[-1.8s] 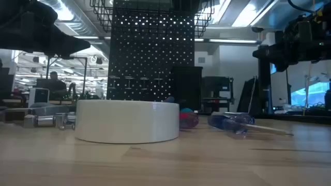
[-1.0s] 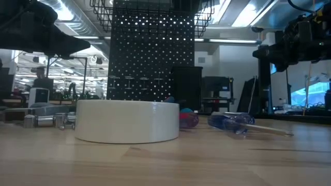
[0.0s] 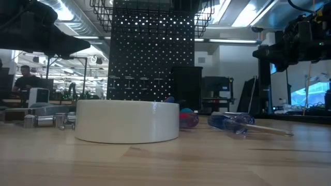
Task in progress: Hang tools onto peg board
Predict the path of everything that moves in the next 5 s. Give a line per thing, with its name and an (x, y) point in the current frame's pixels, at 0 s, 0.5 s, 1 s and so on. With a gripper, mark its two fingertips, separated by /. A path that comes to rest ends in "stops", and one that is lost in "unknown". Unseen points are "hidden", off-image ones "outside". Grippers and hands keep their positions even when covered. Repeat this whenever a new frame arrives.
blue-handled screwdriver: (236, 118) (236, 118) (236, 118) (236, 118) (236, 118) (236, 118) (236, 118) (238, 119) (243, 119) (247, 111) (230, 98)
left gripper: (90, 45)/(72, 58) (90, 45)/(70, 62) (90, 45)/(67, 66) (90, 45)/(64, 70) (92, 35)/(67, 63) (102, 45)/(84, 62) (115, 64)/(105, 64) (116, 64)/(105, 65) (116, 65)/(105, 66) (119, 58)/(108, 61) (141, 46)/(131, 50)
right gripper: (253, 54)/(277, 70) (253, 50)/(278, 71) (253, 47)/(278, 71) (253, 44)/(278, 71) (246, 38)/(269, 63) (238, 47)/(261, 67) (229, 72)/(252, 84) (221, 102)/(240, 105) (222, 115)/(233, 116) (232, 110)/(241, 113) (221, 98)/(228, 101)

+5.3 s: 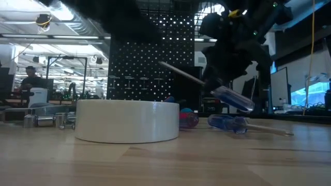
blue-handled screwdriver: (212, 89) (210, 88) (210, 87) (204, 81) (183, 46) (166, 9) (166, 9) (167, 8) (168, 21) (162, 41) (153, 39)
left gripper: (162, 36)/(153, 41) (173, 60)/(168, 66) (174, 63)/(169, 67) (168, 57)/(164, 61) (147, 30)/(143, 35) (133, 6)/(130, 12) (133, 4)/(130, 11) (133, 3)/(129, 10) (125, 18)/(121, 24) (113, 47)/(110, 51) (116, 58)/(113, 61)
right gripper: (204, 88)/(211, 91) (201, 86)/(208, 88) (198, 85)/(207, 86) (204, 72)/(214, 71) (216, 34)/(233, 42) (215, 11)/(242, 36) outside outside outside (160, 24)/(170, 27) (150, 23)/(161, 25)

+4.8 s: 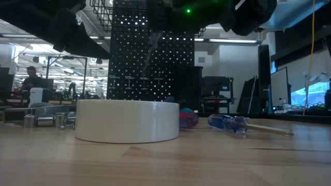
blue-handled screwdriver: (154, 40) (151, 37) (149, 34) (146, 32) (148, 36) (148, 40) (148, 47) (150, 54) (149, 54) (148, 54) (146, 54)
left gripper: (113, 56)/(110, 59) (121, 60)/(118, 63) (130, 64)/(126, 68) (138, 69)/(134, 72) (125, 64)/(121, 67) (117, 61)/(113, 64) (118, 60)/(114, 63) (119, 59)/(116, 62) stops
right gripper: (151, 25)/(162, 27) (148, 20)/(160, 23) (146, 16)/(158, 19) (144, 11)/(157, 14) (144, 23)/(156, 25) (144, 35)/(156, 36) (144, 43)/(156, 44) (145, 45)/(157, 46) (143, 43)/(156, 44) (141, 42)/(154, 43) (137, 42)/(151, 42)

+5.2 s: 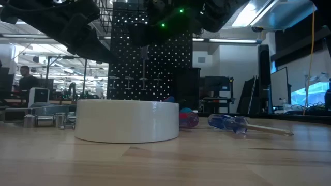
blue-handled screwdriver: (145, 54) (145, 55) (145, 55) (144, 59) (142, 69) (141, 74) stops
blue-handled screwdriver: (245, 126) (245, 126) (245, 126) (245, 126) (245, 126) (245, 126) (245, 126) (245, 126) (245, 126) (245, 126) (238, 125)
left gripper: (121, 61)/(117, 64) (121, 61)/(117, 64) (121, 61)/(117, 64) (121, 61)/(117, 64) (121, 61)/(117, 64) (119, 62)/(115, 66) (120, 65)/(115, 69) (124, 68)/(116, 74) (155, 81)/(138, 85) (203, 101)/(174, 102) (227, 111)/(197, 112)
right gripper: (136, 41)/(150, 41) (136, 42)/(150, 42) (136, 42)/(150, 42) (136, 52)/(150, 52) (134, 50)/(149, 50) (133, 39)/(150, 41) (156, 48)/(172, 50) (194, 75)/(209, 74) (225, 86)/(239, 85) (252, 86)/(264, 87) (255, 97)/(266, 100)

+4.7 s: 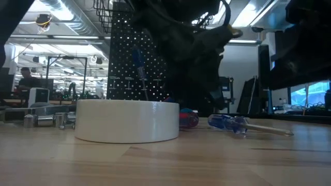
blue-handled screwdriver: (245, 126) (233, 124) (221, 123) (223, 126) (217, 123) (213, 70) (194, 20) (137, 17) (117, 47) (119, 44) (120, 46)
white tape roll: (127, 121) (127, 121) (126, 121) (125, 121) (121, 121) (116, 121) (112, 120) stops
red-handled screwdriver: (181, 120) (180, 119) (180, 118) (177, 118) (175, 118) (170, 118) (165, 118) stops
left gripper: (222, 108)/(189, 108) (230, 112)/(203, 115) (237, 116)/(217, 121) (240, 118)/(220, 122) (235, 119)/(221, 121) (230, 66)/(215, 70) (227, 24)/(210, 29) outside (126, 43)/(117, 52) (127, 40)/(119, 46) (128, 45)/(120, 50)
right gripper: (263, 86)/(274, 88) (250, 105)/(261, 109) (238, 124)/(247, 130) (235, 125)/(244, 130) (235, 125)/(244, 130) (255, 76)/(260, 90) (259, 33)/(259, 44) (210, 26)/(211, 18) (190, 37)/(197, 47) (197, 49)/(203, 57) (198, 50)/(204, 59)

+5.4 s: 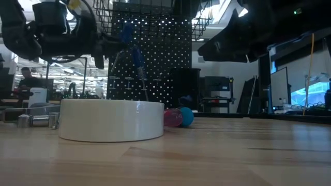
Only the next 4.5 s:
blue-handled screwdriver: (122, 48) (121, 53) (119, 59) (121, 62) (124, 61) (124, 63) (125, 66) (126, 62) (127, 57) (128, 56)
left gripper: (129, 45)/(121, 51) (127, 49)/(120, 54) (126, 54)/(118, 58) (128, 56)/(120, 60) (130, 55)/(123, 59) (132, 57)/(124, 61) (134, 59)/(126, 63) (135, 55)/(128, 59) (136, 51)/(129, 55) (137, 49)/(129, 54)
right gripper: (198, 51)/(204, 59) (197, 51)/(204, 60) (197, 51)/(204, 60) (197, 50)/(203, 60) (197, 50)/(203, 60) (197, 50)/(203, 59) (197, 50)/(203, 59) (196, 46)/(202, 57) (187, 39)/(194, 49) (170, 33)/(179, 39)

